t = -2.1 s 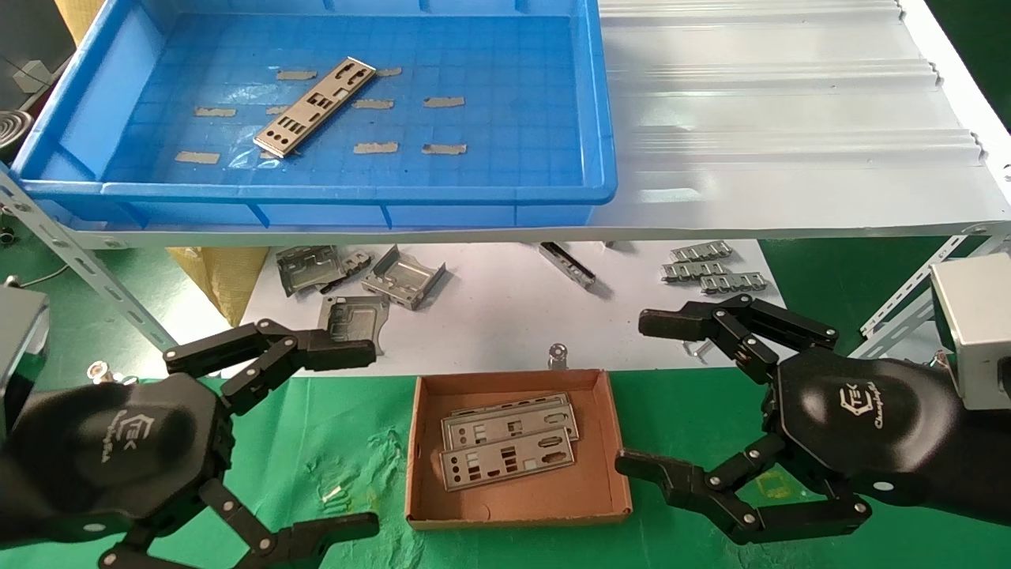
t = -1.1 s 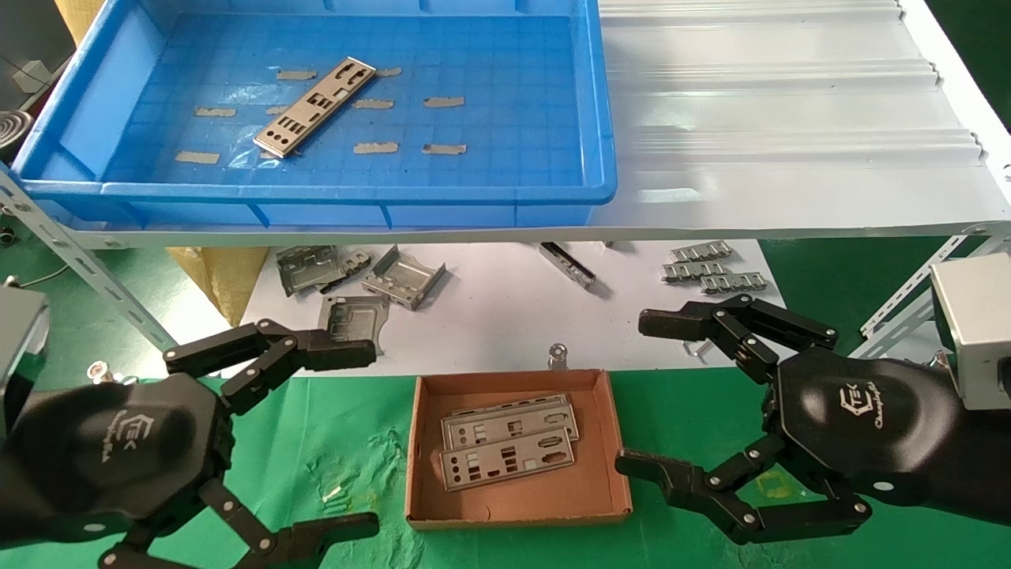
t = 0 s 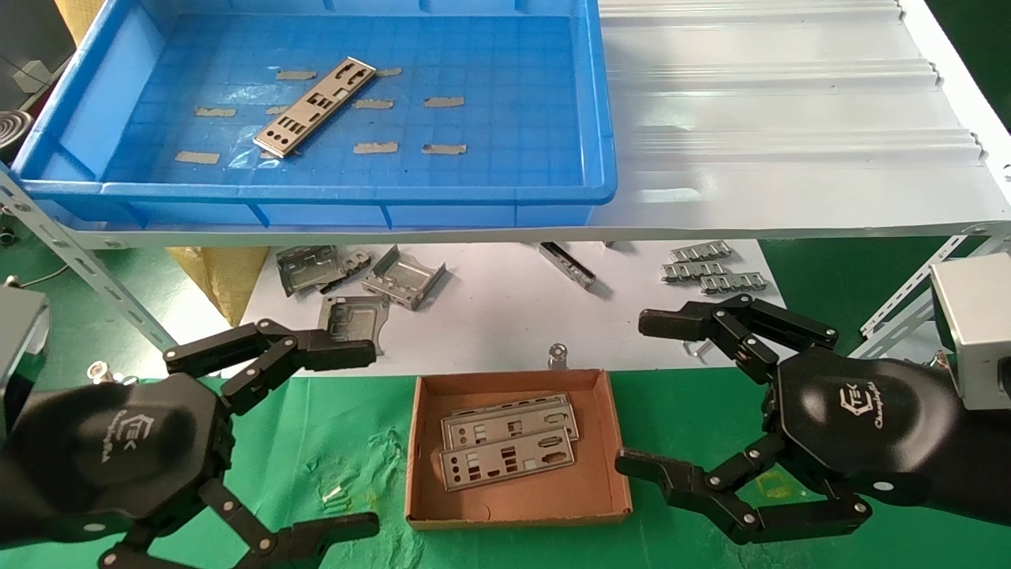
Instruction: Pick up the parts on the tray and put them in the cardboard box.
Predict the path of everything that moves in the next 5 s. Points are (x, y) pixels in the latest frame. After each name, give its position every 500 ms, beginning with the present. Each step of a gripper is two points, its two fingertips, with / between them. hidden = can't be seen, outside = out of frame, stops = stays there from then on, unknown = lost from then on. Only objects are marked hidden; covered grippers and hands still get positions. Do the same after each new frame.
robot's left gripper: (355, 509)/(354, 371) (355, 509)/(354, 371) (355, 509)/(354, 371) (355, 509)/(354, 371) (355, 509)/(354, 371) (355, 509)/(354, 371) (361, 458)/(355, 326) (388, 160)/(352, 82) (379, 86)/(329, 49) (372, 101)/(321, 70) (371, 106)/(323, 76)
robot's right gripper: (676, 452)/(687, 341) (675, 451)/(686, 342) (666, 435)/(675, 350) (657, 408)/(662, 369) (656, 392)/(657, 382) (656, 390)/(657, 385) (656, 390)/(657, 385) (656, 390)/(657, 385) (656, 393)/(657, 382) (658, 411)/(663, 366) (668, 439)/(678, 348)

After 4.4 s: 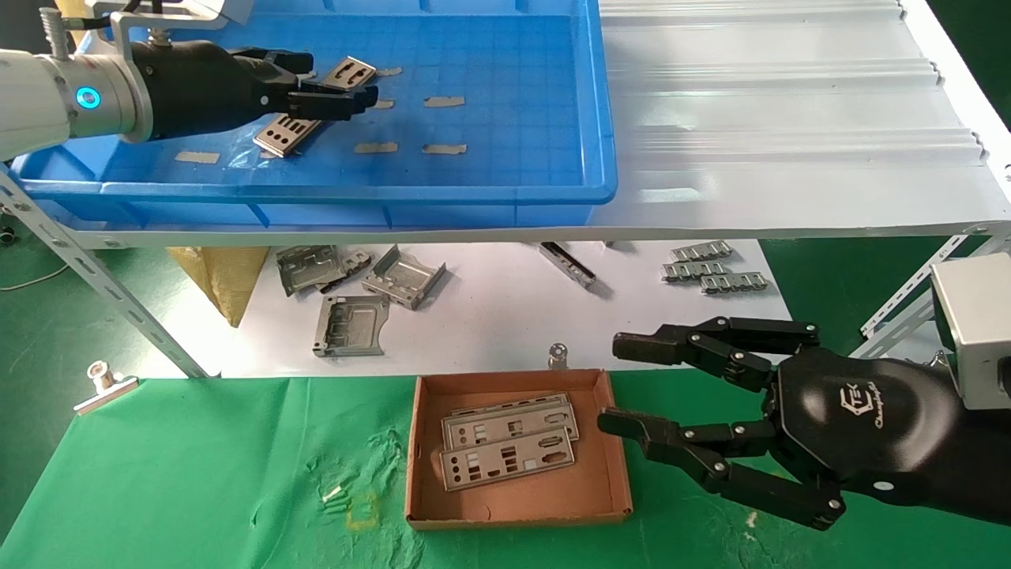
metal I/O shield plate: (314, 106) (318, 101) (322, 95) (325, 90) (339, 91) (349, 92) (348, 95) (348, 95) (341, 92) stops
robot's left gripper: (372, 97)/(321, 65) (371, 105)/(322, 75) (370, 105)/(333, 79) (368, 72)/(346, 56) (379, 60)/(359, 45) (388, 76)/(368, 61) (392, 78)/(362, 57) (393, 82)/(361, 61) (385, 76)/(369, 65) (382, 67)/(378, 64) (378, 72)/(370, 66)
robot's right gripper: (657, 406)/(661, 371) (666, 435)/(675, 350) (675, 450)/(685, 342) stops

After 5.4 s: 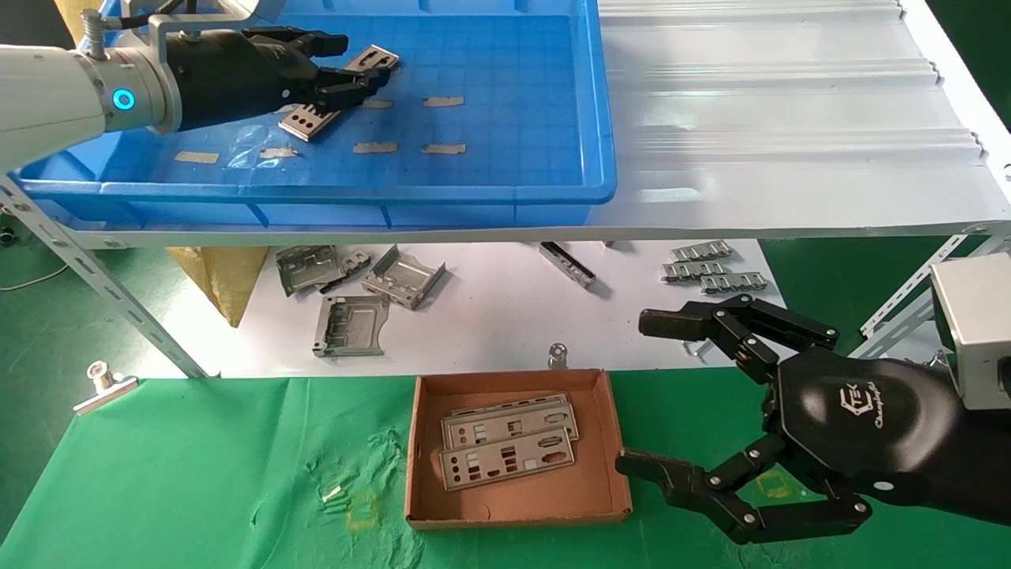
metal I/O shield plate: (340, 92) (340, 92) (341, 93) (344, 87) (366, 60) (487, 199) (502, 418) (502, 440) (502, 426) stops
robot's left gripper: (379, 75)/(357, 57) (378, 82)/(339, 54) (380, 85)/(349, 64) (378, 71)/(359, 57) (411, 55)/(394, 39) (503, 173)/(495, 144) (531, 414)/(532, 384) (535, 453)/(535, 427) (536, 437)/(535, 408) (561, 436)/(551, 385) (555, 437)/(539, 366)

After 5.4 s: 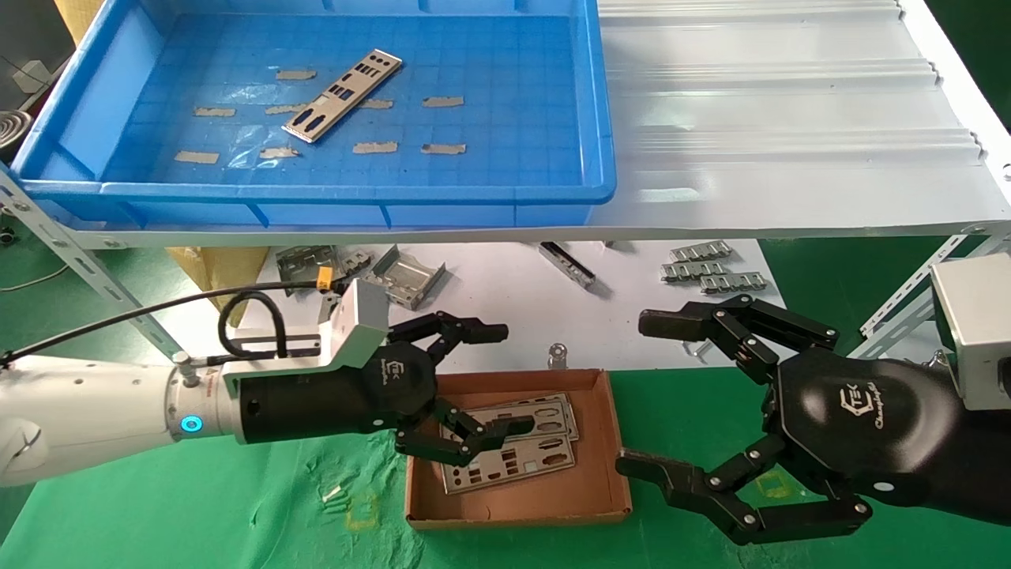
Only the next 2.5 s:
robot's left gripper: (522, 413)/(503, 339) (468, 397)/(449, 317) (411, 415)/(397, 318) (361, 492)/(359, 361) (351, 521)/(352, 377) (354, 511)/(354, 372)

